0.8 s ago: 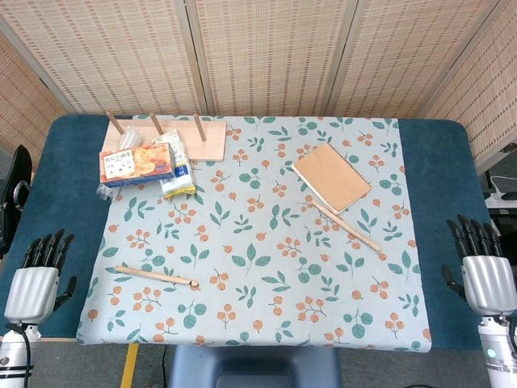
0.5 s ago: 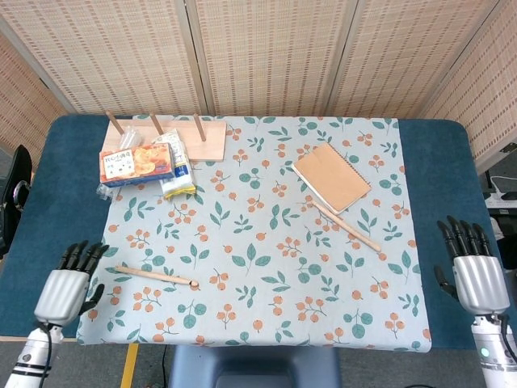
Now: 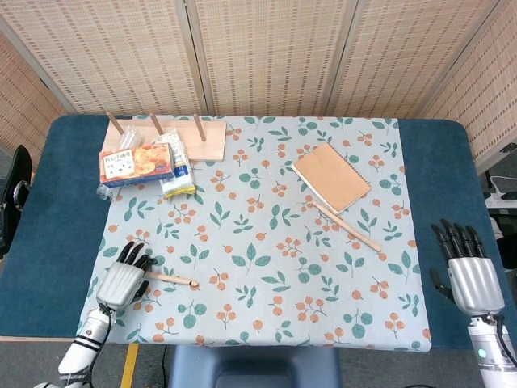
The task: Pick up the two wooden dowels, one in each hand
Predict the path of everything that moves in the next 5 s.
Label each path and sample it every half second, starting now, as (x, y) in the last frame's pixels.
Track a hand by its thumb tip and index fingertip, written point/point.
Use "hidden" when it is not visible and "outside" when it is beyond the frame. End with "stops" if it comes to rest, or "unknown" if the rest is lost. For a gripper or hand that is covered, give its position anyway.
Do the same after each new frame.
wooden dowel: (157, 276) (157, 276) (155, 277) (156, 272) (148, 266) (141, 263) (140, 263) (139, 263) (138, 262) (142, 249) (165, 244)
wooden dowel: (347, 226) (347, 226) (347, 226) (347, 226) (347, 226) (347, 226) (346, 228) (346, 232) (347, 234) (323, 237) (292, 250)
left robot hand: (146, 282)/(153, 260) (146, 280)/(151, 264) (145, 278)/(149, 265) (147, 275)/(149, 262) (140, 271)/(142, 259) (134, 269)/(135, 257) (132, 268)/(133, 256) (131, 268)/(132, 256) (130, 267)/(132, 255) (136, 255)/(137, 243) (157, 252)/(159, 239)
right robot hand: (431, 270)/(433, 225) (430, 272)/(430, 227) (429, 272)/(428, 228) (424, 274)/(423, 229) (386, 257)/(380, 216) (362, 246)/(357, 216) (359, 244)/(357, 225) (362, 245)/(360, 230) (364, 247)/(363, 231) (346, 249)/(342, 232) (318, 258)/(312, 242)

